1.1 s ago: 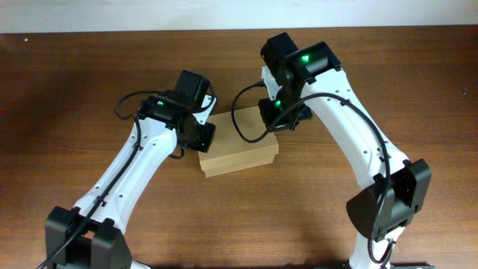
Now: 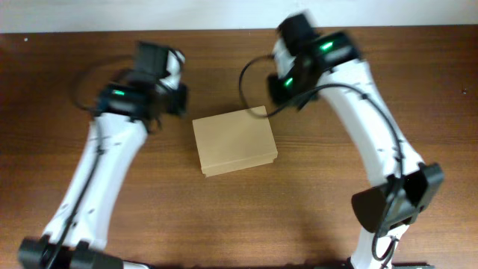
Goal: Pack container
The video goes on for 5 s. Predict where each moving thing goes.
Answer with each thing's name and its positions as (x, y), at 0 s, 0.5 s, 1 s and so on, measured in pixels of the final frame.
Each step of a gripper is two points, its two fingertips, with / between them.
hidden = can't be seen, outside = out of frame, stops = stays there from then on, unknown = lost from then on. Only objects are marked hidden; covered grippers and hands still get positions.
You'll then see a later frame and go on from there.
robot's left gripper: (167, 89)/(170, 89) (58, 62)/(92, 55) (51, 65)/(98, 55) (51, 65)/(98, 55) (51, 65)/(98, 55) (51, 66)/(98, 55) (51, 66)/(98, 55) (51, 66)/(98, 55) (55, 74)/(103, 64) (74, 141)/(124, 131) (91, 162)/(135, 153)
robot's right gripper: (278, 97)/(283, 97) (350, 62)/(371, 66) (347, 62)/(388, 70) (348, 64)/(389, 72) (352, 74)/(396, 82) (341, 156)/(378, 160) (339, 165)/(375, 168) stops

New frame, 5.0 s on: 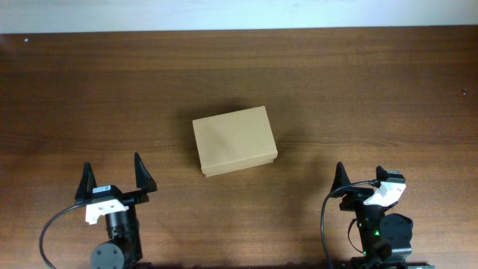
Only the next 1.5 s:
robot's left gripper: (91, 162)/(135, 153) (106, 171)/(146, 163) stops

